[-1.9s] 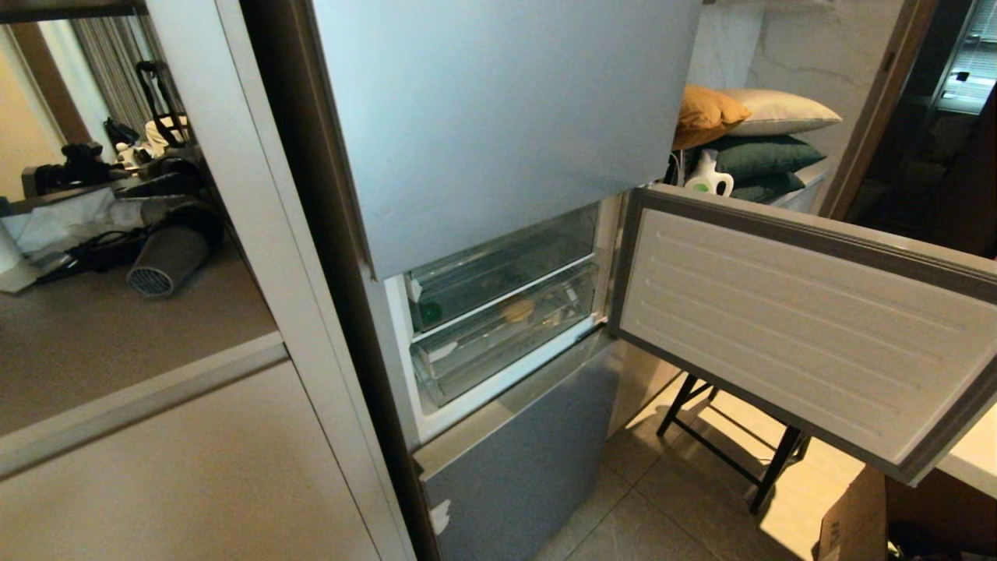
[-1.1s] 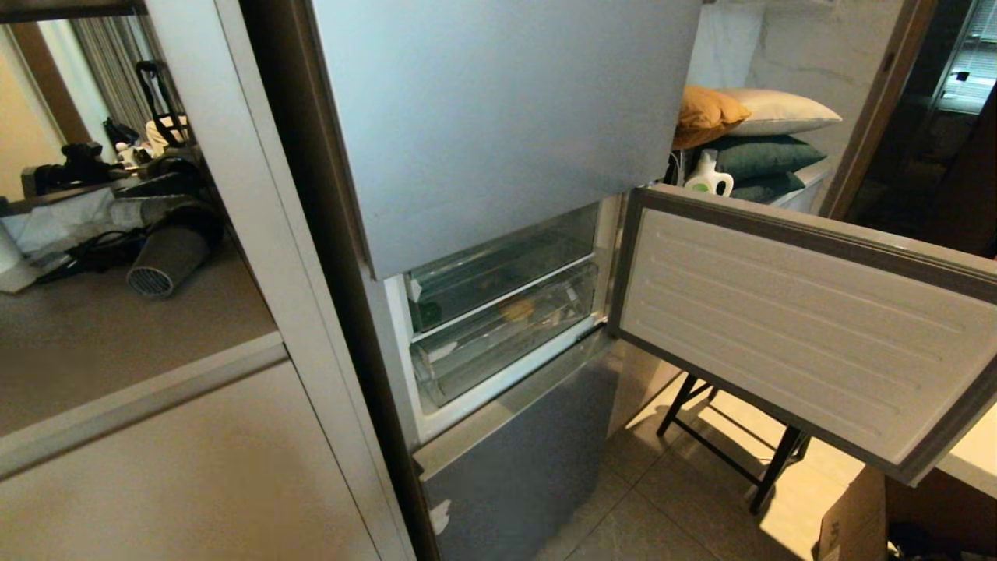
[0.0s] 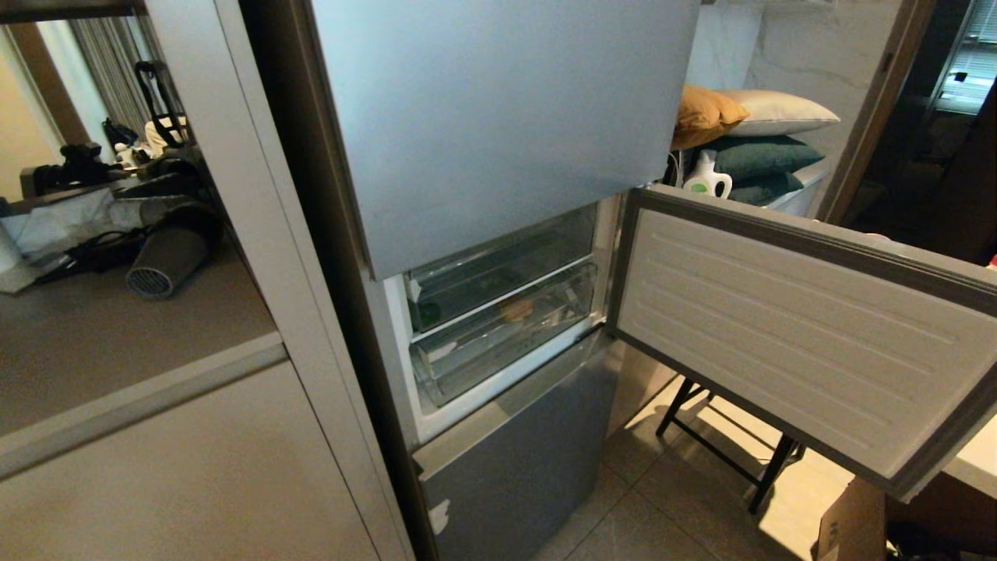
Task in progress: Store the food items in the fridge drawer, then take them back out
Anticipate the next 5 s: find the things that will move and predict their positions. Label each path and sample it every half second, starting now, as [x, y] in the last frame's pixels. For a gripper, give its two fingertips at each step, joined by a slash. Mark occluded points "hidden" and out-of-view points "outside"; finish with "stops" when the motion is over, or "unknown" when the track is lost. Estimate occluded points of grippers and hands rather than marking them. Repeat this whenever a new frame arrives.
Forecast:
silver fridge door: [795, 327] [795, 342] [788, 359] [763, 378] [728, 390] [703, 395] [672, 395] [584, 372] [530, 324] [523, 315] [523, 315]
right gripper: outside outside outside outside [899, 404]/[903, 397] [831, 394]/[836, 388] [734, 382]/[738, 376] [620, 362]/[623, 357] [564, 309]/[569, 302] [575, 333]/[579, 328] [642, 371]/[646, 365]

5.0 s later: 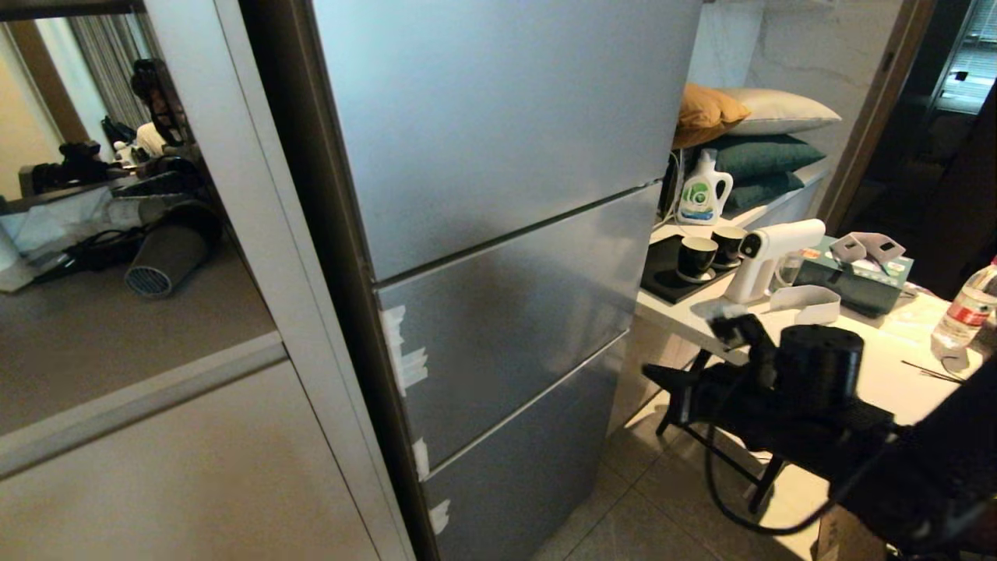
silver fridge door: [523, 315] [523, 315] [523, 315] [523, 315] [523, 315] [523, 315] [522, 308] [520, 292] [518, 275] stops
right gripper: [642, 371]/[646, 365] [782, 407]/[789, 401] [977, 460]/[983, 452] outside outside outside outside outside outside outside outside

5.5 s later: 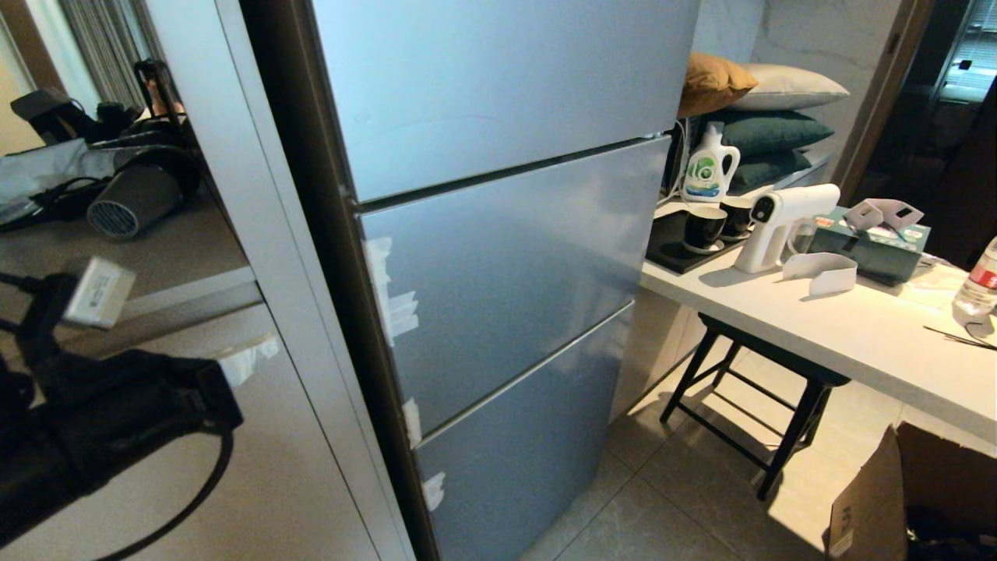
silver fridge door: [517, 273] [517, 273] [517, 273] [517, 273] [523, 278] [565, 294] [645, 316] [724, 339] [767, 327] [792, 297] [810, 277]
left gripper: [273, 340]/[277, 347] [297, 274]/[302, 280] [336, 263]/[341, 269] [358, 259]/[363, 266] [378, 270]/[383, 277] [402, 285]/[407, 293] [421, 294]/[427, 303] [441, 302]/[447, 313] outside outside outside

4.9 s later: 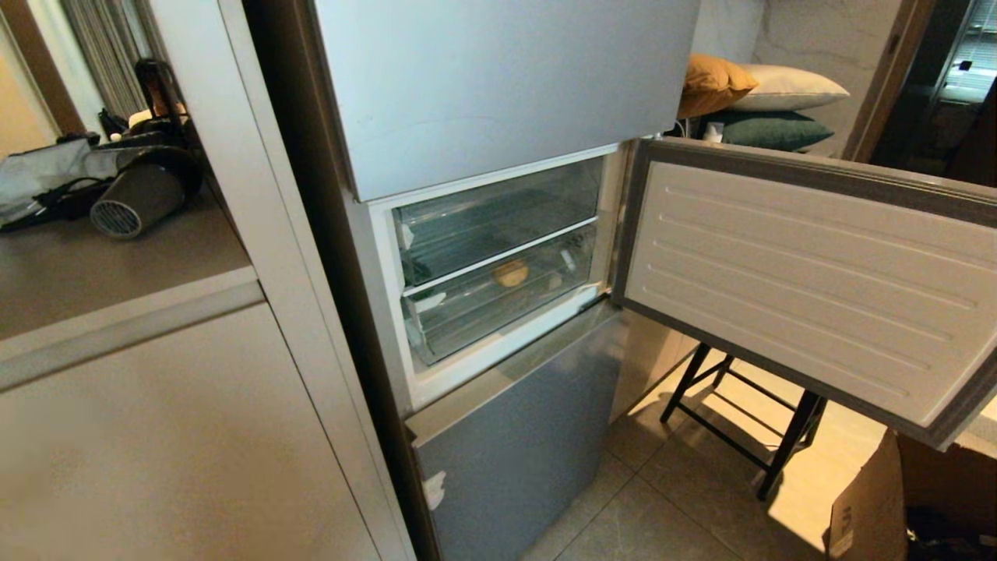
silver fridge door: [810, 276] [810, 282] [810, 285] [810, 285] [812, 270] [817, 248] [848, 246] [938, 249] [966, 255] stops
clear plastic drawer: [502, 291] [502, 291] [502, 291] [502, 291] [500, 279] [499, 258] [527, 253] [672, 260] [735, 265] [745, 266] [745, 266]
golden bread roll: [511, 273] [511, 273] [511, 273] [511, 273] [511, 262] [511, 245] [538, 240] [669, 249] [726, 254] [735, 256] [735, 256]
green container: [416, 276] [416, 276] [416, 276] [416, 276] [411, 261] [404, 238] [430, 228] hidden hidden hidden hidden

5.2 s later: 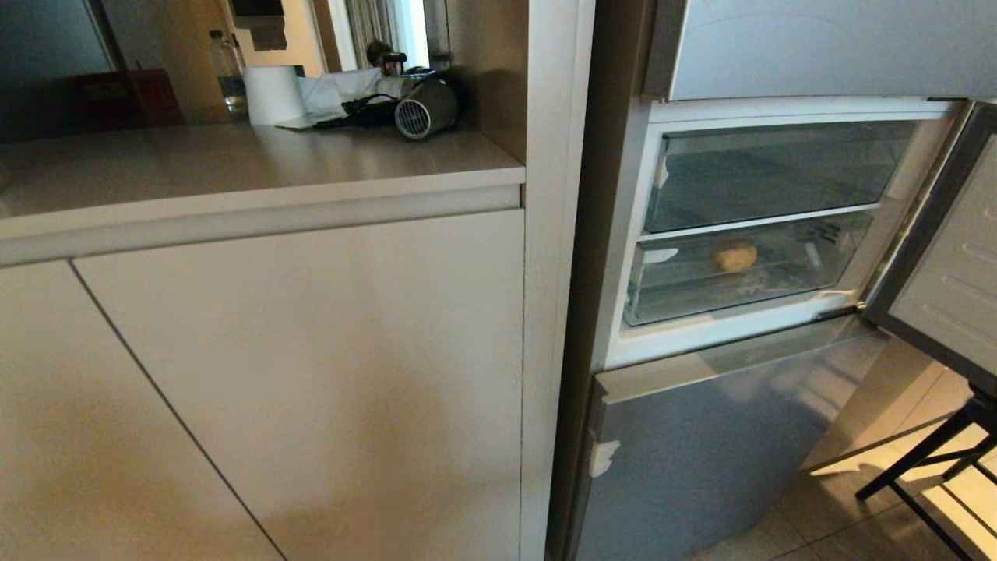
right gripper: outside [760, 329]/[810, 310] [750, 312]/[805, 295] [735, 286]/[796, 273] [727, 279]/[788, 267] [746, 265]/[811, 251] [741, 266]/[810, 252] [737, 262]/[806, 248] [735, 254]/[803, 240] [732, 250]/[801, 236] [732, 246]/[801, 233]

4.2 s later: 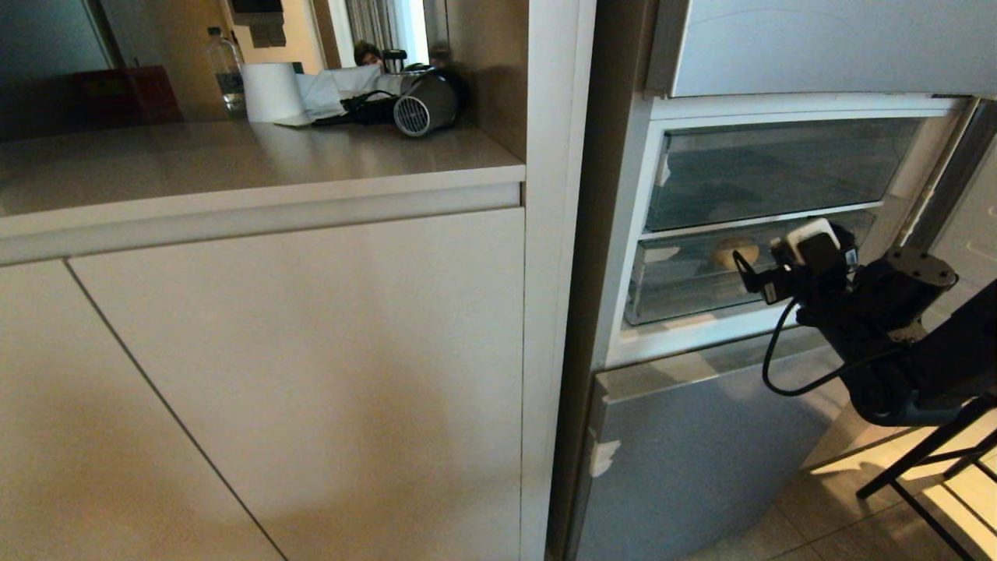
clear plastic drawer: [745, 266] [745, 266] [745, 266] [745, 266] [745, 266] [745, 266] [745, 266] [748, 268] [758, 279] [770, 291] [776, 298]
golden bread roll: [735, 256] [735, 256] [735, 256] [735, 256] [735, 256] [735, 256] [735, 256] [741, 256] [759, 266] [776, 277] [782, 282]
right gripper: [734, 251]/[802, 237] [731, 250]/[800, 236] [734, 242]/[803, 229] [735, 254]/[805, 240] [731, 254]/[797, 240] [726, 250]/[787, 236] [726, 244]/[788, 231] [733, 249]/[797, 235] [751, 263]/[819, 248] [769, 288]/[846, 272] [788, 298]/[875, 280]

